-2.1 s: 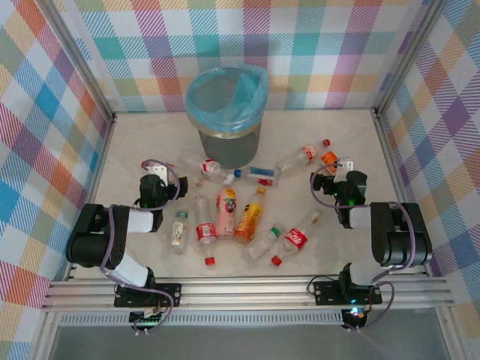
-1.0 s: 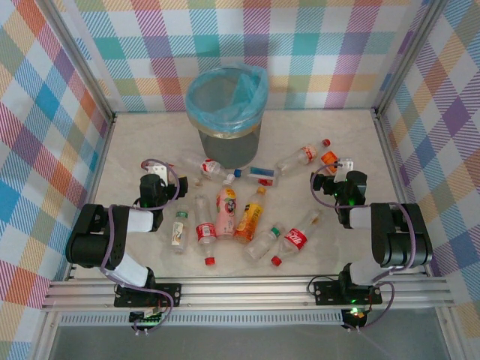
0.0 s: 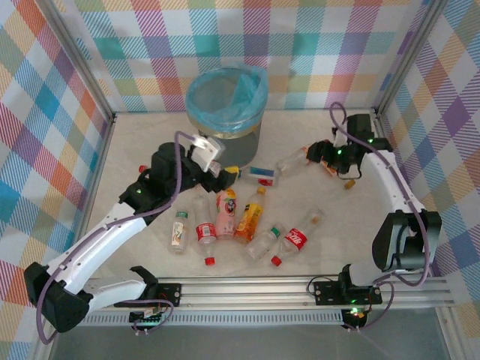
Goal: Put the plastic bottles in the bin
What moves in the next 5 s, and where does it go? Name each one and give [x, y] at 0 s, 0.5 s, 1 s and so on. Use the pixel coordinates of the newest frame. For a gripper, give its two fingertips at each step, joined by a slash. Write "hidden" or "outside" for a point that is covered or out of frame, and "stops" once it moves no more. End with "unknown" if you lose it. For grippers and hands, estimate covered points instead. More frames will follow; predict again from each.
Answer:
Coca-Cola bottle with red cap: [299, 236] [299, 236] [299, 236] [299, 235] [305, 198] [288, 136] [257, 69] [241, 70] hidden hidden hidden
robot's left gripper: [218, 150]/[237, 168] [247, 178]/[258, 202] [258, 184]/[267, 209] [257, 182]/[266, 208] [254, 169]/[267, 193] [219, 105]/[245, 117] [176, 86]/[201, 84] [181, 105]/[205, 102] [181, 110]/[205, 107] stops
robot's right gripper: [309, 157]/[325, 164] [310, 208]/[329, 219] [303, 213]/[321, 228] [304, 216]/[316, 226] [311, 179]/[322, 187] [302, 97]/[314, 99] [256, 37]/[269, 34] [235, 54]/[247, 48] [212, 90]/[224, 81] [210, 91]/[225, 80] [210, 82]/[227, 70]

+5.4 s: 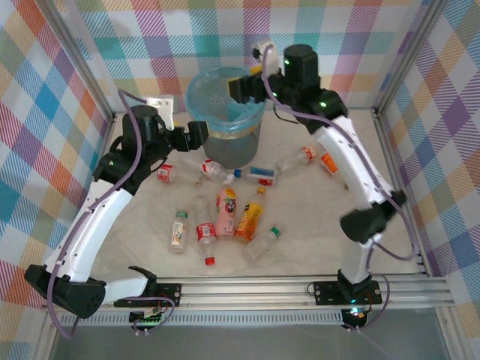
clear bottle with red cap and orange-white label: [301, 157] [301, 157] [301, 157] [301, 157] [301, 157] [301, 157] [300, 156] [300, 152] [302, 147] [299, 128] [294, 115]
robot's left gripper: [177, 123]/[203, 124] [219, 145]/[240, 160] [256, 149]/[273, 168] [270, 142]/[286, 160] [275, 143]/[290, 160] [274, 145]/[290, 163] [274, 146]/[290, 163] [275, 143]/[290, 161] [276, 132]/[292, 150] [266, 119]/[287, 134] [240, 97]/[265, 108]
robot's right gripper: [229, 83]/[249, 73] [295, 129]/[317, 130] [314, 123]/[330, 132] [332, 128]/[343, 138] [324, 133]/[334, 144] [321, 138]/[330, 149] [320, 137]/[326, 147] [322, 138]/[326, 144] [324, 135]/[326, 140] [325, 102]/[328, 106] [319, 83]/[324, 85]

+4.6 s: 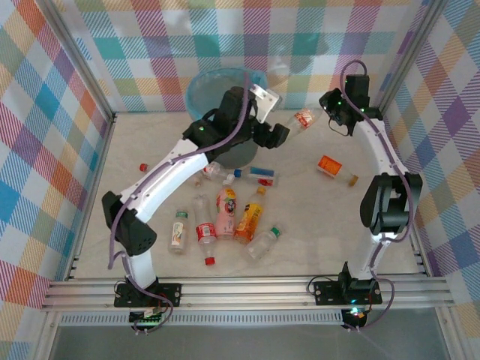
clear bottle with red cap and orange-white label: [298, 124] [293, 113] [278, 73] [234, 74] [232, 112] [235, 120] stops
robot's left gripper: [263, 114]/[284, 128] [235, 97]/[260, 107] [208, 89]/[234, 92] [182, 99]/[206, 95] [175, 103]/[199, 98] [174, 104]/[198, 100] [170, 104]/[195, 100] [161, 125]/[187, 122] [139, 160]/[158, 146] [135, 168]/[144, 151] [139, 175]/[145, 159]
robot's right gripper: [323, 100]/[327, 104] [317, 78]/[323, 80] [291, 37]/[298, 36] [234, 41]/[239, 38] [226, 88]/[230, 85] [224, 98]/[236, 91] [222, 80]/[235, 73] [219, 85]/[231, 75] [186, 137]/[195, 125] [174, 160]/[182, 149] [169, 170]/[177, 160]

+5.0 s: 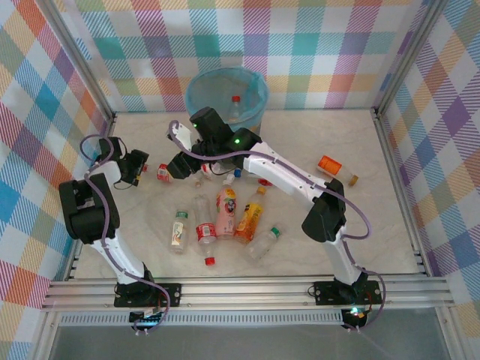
clear water bottle with red cap and red label: [172, 175] [172, 175] [169, 169] [151, 102] [186, 63] [222, 94] [226, 110] [227, 117] stops
robot's left gripper: [139, 175]/[145, 160] [145, 174]/[148, 161] [143, 162]/[144, 156] [104, 81]/[108, 74] [146, 16]/[155, 13] [219, 59]/[227, 60] [224, 79]/[232, 81] [227, 98]/[234, 100] [218, 86]/[237, 90] [211, 64]/[233, 68] [215, 103]/[235, 113]
robot's right gripper: [169, 170]/[177, 160] [169, 172]/[177, 162] [166, 165]/[175, 155] [184, 109]/[196, 101] [218, 88]/[232, 82] [249, 92]/[264, 88] [247, 101]/[261, 97] [247, 104]/[261, 100] [247, 103]/[261, 100] [249, 106]/[264, 103] [279, 141]/[295, 140]

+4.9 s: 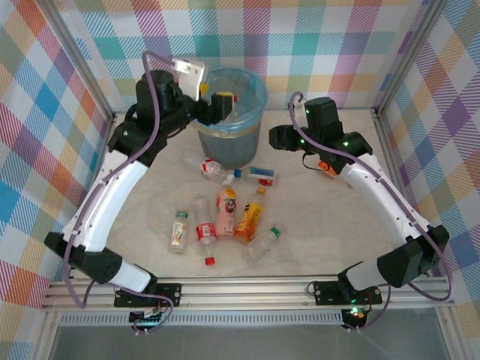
orange drink bottle with yellow cap: [251, 216] [251, 216] [251, 216] [251, 216] [251, 216] [251, 216] [252, 214] [251, 202] [245, 161] [233, 96] [220, 102]
robot's left gripper: [209, 87]/[231, 96] [234, 161]/[250, 175] [225, 172]/[242, 183] [223, 170]/[240, 181] [222, 170]/[240, 181] [222, 170]/[239, 181] [222, 170]/[239, 181] [221, 160]/[239, 170] [200, 99]/[222, 104] [184, 66]/[204, 63] [178, 77]/[196, 73]
robot's right gripper: [272, 134]/[288, 133] [269, 173]/[280, 177] [255, 185]/[266, 191] [256, 187]/[267, 193] [256, 188]/[265, 192] [256, 189]/[264, 193] [257, 190]/[263, 193] [257, 174]/[263, 177] [251, 124]/[258, 124] [232, 46]/[241, 42] [210, 72]/[217, 68]

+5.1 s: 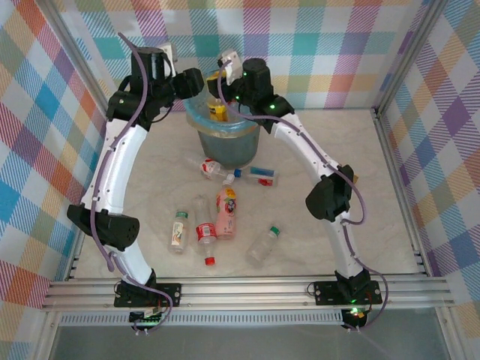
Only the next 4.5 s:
orange drink bottle with yellow cap: [217, 103] [216, 112] [218, 120] hidden hidden hidden hidden hidden hidden hidden
small bottle with green cap and white label: [179, 232] [179, 232] [179, 232] [179, 232] [179, 232] [179, 232] [179, 232] [179, 232] [175, 220] [167, 164]
robot's left gripper: [180, 82]/[198, 77] [182, 91]/[199, 86] [183, 90]/[200, 86] [183, 90]/[201, 86] [173, 123]/[191, 120] [168, 196]/[187, 193] [174, 207]/[191, 205] [174, 217]/[188, 215] [174, 213]/[183, 212] [153, 137]/[164, 135]
robot's right gripper: [208, 80]/[214, 76] [203, 95]/[208, 91] [203, 102]/[211, 94] [201, 92]/[210, 83] [217, 79]/[228, 74] [217, 148]/[227, 140] [215, 202]/[224, 191] [212, 209]/[221, 198] [212, 207]/[222, 195] [202, 161]/[214, 146]

